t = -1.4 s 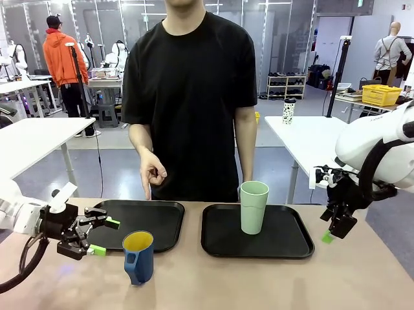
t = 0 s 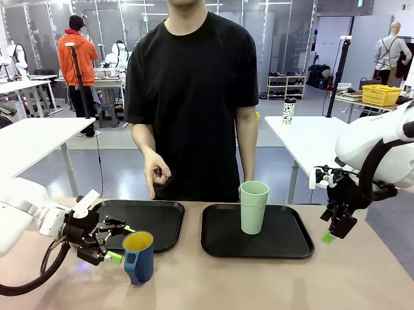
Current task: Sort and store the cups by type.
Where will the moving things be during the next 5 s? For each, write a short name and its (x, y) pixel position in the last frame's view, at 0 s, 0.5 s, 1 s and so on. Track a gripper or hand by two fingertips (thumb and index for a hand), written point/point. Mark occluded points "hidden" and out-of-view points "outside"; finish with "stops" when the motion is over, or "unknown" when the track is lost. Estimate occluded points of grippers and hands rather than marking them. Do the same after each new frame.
blue mug with yellow interior: (138, 258) (138, 258) (138, 258) (139, 257) (139, 257) (135, 250) (122, 238) (111, 232) (111, 230) (113, 213) (118, 198)
hand on the left: (169, 175)/(153, 198) (169, 175)/(152, 198) (169, 175)/(152, 198) (168, 175)/(151, 197) (167, 173)/(150, 195) (161, 183)/(149, 199) (154, 201)/(149, 207) (155, 202)/(151, 210) stops
robot's left gripper: (122, 260)/(136, 236) (127, 266)/(142, 242) (133, 267)/(147, 243) (139, 270)/(153, 247) (146, 266)/(155, 251) (142, 265)/(154, 246) (126, 245)/(138, 227) (116, 242)/(127, 225) (116, 242)/(128, 225) (117, 223)/(127, 209) (122, 206)/(130, 195)

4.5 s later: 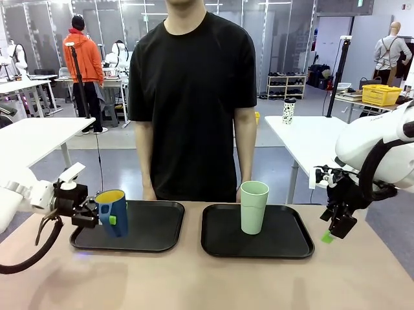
blue mug with yellow interior: (113, 213) (118, 198) (118, 197) (119, 201) (122, 205) (123, 209) stops
hand on the left: (156, 202)/(151, 210) (156, 202)/(151, 210) (156, 202)/(151, 210) (155, 202)/(151, 210) (155, 202)/(151, 210) (155, 202)/(151, 210) (155, 202)/(151, 210) (155, 202)/(151, 210) (156, 202)/(151, 210) (158, 203)/(154, 211) (165, 203)/(160, 212)
hand on the right: (237, 201)/(243, 209) (237, 201)/(243, 209) (238, 201)/(244, 209) (238, 201)/(244, 209) (238, 201)/(244, 209) (238, 201)/(244, 209) (238, 201)/(244, 209) (237, 201)/(243, 209) (238, 201)/(244, 209) (241, 201)/(246, 209) (249, 201)/(254, 210)
robot's left gripper: (117, 223)/(127, 209) (122, 206)/(130, 195) (123, 203)/(131, 192) (124, 207)/(131, 196) (126, 211)/(133, 200) (127, 214)/(134, 203) (128, 216)/(135, 205) (125, 219)/(133, 204) (120, 220)/(128, 206) (106, 221)/(114, 207) (85, 220)/(91, 204)

